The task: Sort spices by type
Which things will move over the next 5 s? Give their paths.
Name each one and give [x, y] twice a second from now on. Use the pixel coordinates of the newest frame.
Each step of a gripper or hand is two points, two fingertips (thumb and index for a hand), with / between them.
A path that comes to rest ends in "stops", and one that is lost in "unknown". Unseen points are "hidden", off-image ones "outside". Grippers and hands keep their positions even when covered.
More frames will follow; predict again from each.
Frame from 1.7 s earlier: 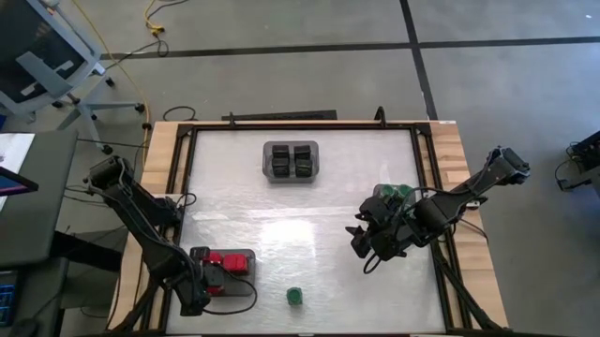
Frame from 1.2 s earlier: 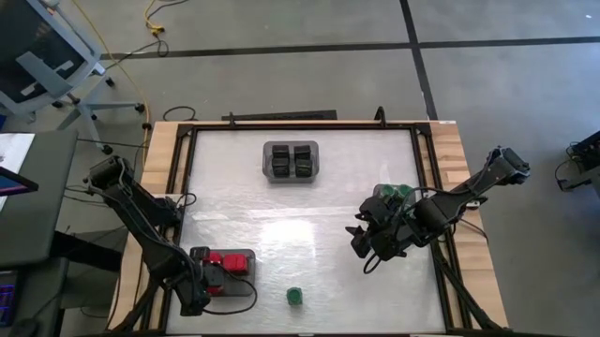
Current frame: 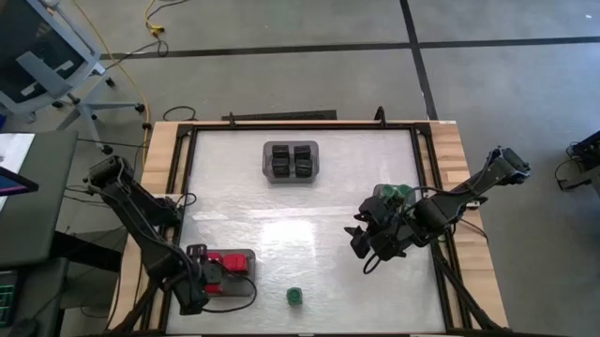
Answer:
robot's left gripper: [207, 275]/[205, 296] [204, 274]/[202, 296] [219, 267]/[215, 290] [247, 226]/[246, 248] [243, 192]/[243, 211] [232, 186]/[233, 203] stops
robot's right gripper: [345, 229]/[354, 217] [344, 229]/[354, 217] [341, 225]/[351, 213] [341, 223]/[351, 212] [340, 221]/[350, 210] [339, 220]/[349, 209] [337, 225]/[350, 209] [333, 221]/[347, 203] [294, 258]/[298, 231] [285, 297]/[285, 269] [287, 311]/[287, 283]

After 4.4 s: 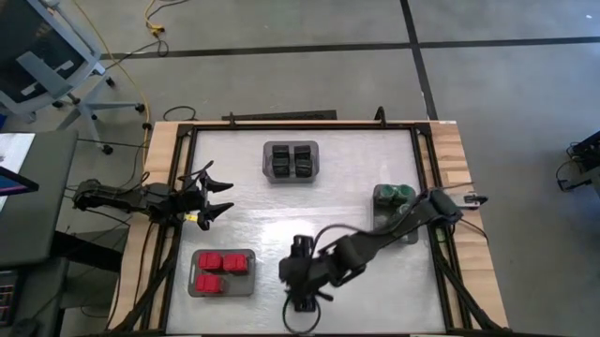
robot's right gripper: [286, 289]/[287, 261] [286, 312]/[287, 283] [293, 312]/[292, 285] [293, 302]/[293, 287] [317, 277]/[316, 261] [365, 243]/[365, 228] [389, 223]/[390, 210] [386, 223]/[387, 211] [381, 223]/[382, 212] stops

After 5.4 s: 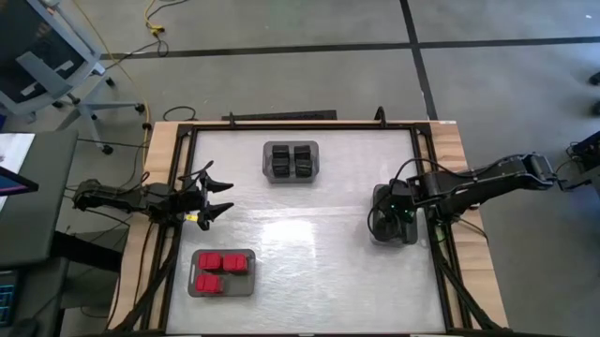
human hand: outside outside outside outside outside outside [454, 22]/[461, 27] [388, 15]/[393, 21] outside [267, 4]/[271, 7] [202, 6]/[209, 11]
robot's right gripper: [382, 221]/[383, 210] [382, 220]/[383, 208] [381, 222]/[383, 207] [382, 218]/[384, 201] [386, 212]/[388, 195] [364, 217]/[363, 216] [388, 192]/[388, 191] [385, 196]/[385, 196] [382, 189]/[382, 188] [377, 205]/[376, 205] [381, 208]/[381, 208]

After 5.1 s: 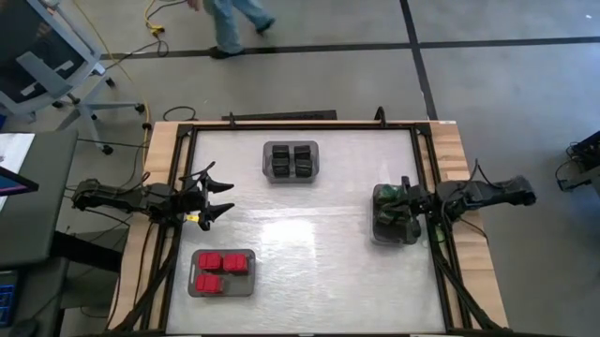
gray office chair: [54, 64] [54, 64] [54, 64] [36, 80] [22, 95] hidden hidden hidden hidden hidden hidden
human hand: [189, 7]/[196, 11] outside outside outside outside outside outside outside outside [0, 335]/[8, 327] [2, 335]/[13, 326]

